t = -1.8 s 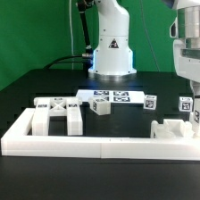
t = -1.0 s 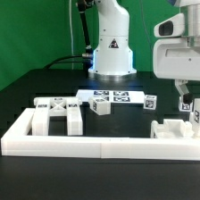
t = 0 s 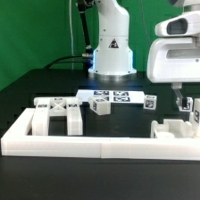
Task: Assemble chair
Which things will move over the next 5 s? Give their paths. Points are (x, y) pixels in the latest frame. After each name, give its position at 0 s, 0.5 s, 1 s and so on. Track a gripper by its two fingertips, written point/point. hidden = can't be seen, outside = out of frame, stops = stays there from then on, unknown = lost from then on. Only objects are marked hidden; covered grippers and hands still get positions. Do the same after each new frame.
gripper: (186, 106)/outside (196, 106)/outside (194, 106)/outside outside outside (193, 104)/outside (187, 106)/outside (184, 108)/outside (189, 109)/outside (194, 109)/outside (195, 109)/outside

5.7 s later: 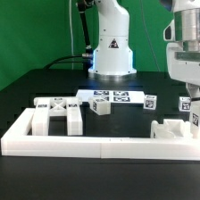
gripper: (198, 108)/outside (198, 108)/outside (189, 107)/outside (186, 109)/outside (187, 109)/outside (198, 109)/outside (198, 109)/outside (198, 109)/outside outside (198, 106)/outside (191, 107)/outside

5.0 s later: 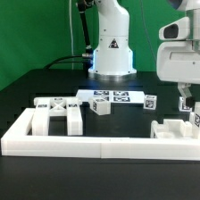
gripper: (191, 107)/outside (191, 108)/outside (188, 110)/outside (198, 110)/outside (196, 109)/outside (198, 108)/outside outside (194, 106)/outside (190, 108)/outside (188, 110)/outside (193, 110)/outside

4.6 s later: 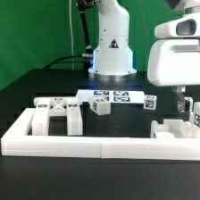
white chair leg: (198, 120) (197, 120) (196, 120) (194, 120) stops
white chair seat: (176, 132) (174, 131) (173, 130) (172, 130) stops
gripper: (187, 110)/outside (196, 110)/outside (194, 110)/outside (186, 109)/outside (174, 102)/outside (172, 96)/outside (157, 88)/(192, 88) (127, 86)/(161, 86) (110, 89)/(141, 89) (102, 92)/(130, 90) (92, 96)/(117, 94)

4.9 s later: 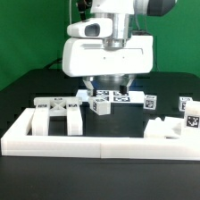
white chair leg: (100, 106) (100, 106) (100, 106) (100, 106) (100, 106) (100, 106) (100, 106) (100, 106) (100, 106) (101, 99) (102, 89)
gripper: (95, 95)/(121, 93) (90, 98)/(115, 96) (90, 96)/(116, 93) (89, 95)/(115, 92) (88, 96)/(114, 94) (87, 100)/(113, 98) (91, 106)/(115, 103) (91, 108)/(115, 106) (97, 108)/(108, 107) (97, 105)/(108, 104) (98, 83)/(110, 83)

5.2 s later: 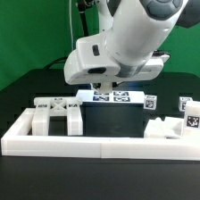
white chair leg: (102, 86) (104, 81) (105, 85) (114, 87) (116, 87) (129, 87) (145, 87) (157, 91) (162, 94) (161, 96) (160, 98)
gripper: (98, 86)/(110, 85) (100, 78)/(112, 78) (99, 80)/(113, 80) (110, 75)/(124, 76) (110, 75)/(124, 76) (112, 76)/(126, 77) (140, 75)/(155, 76) (152, 82)/(168, 82) (155, 81)/(172, 81) (153, 80)/(169, 81) (155, 83)/(172, 83)

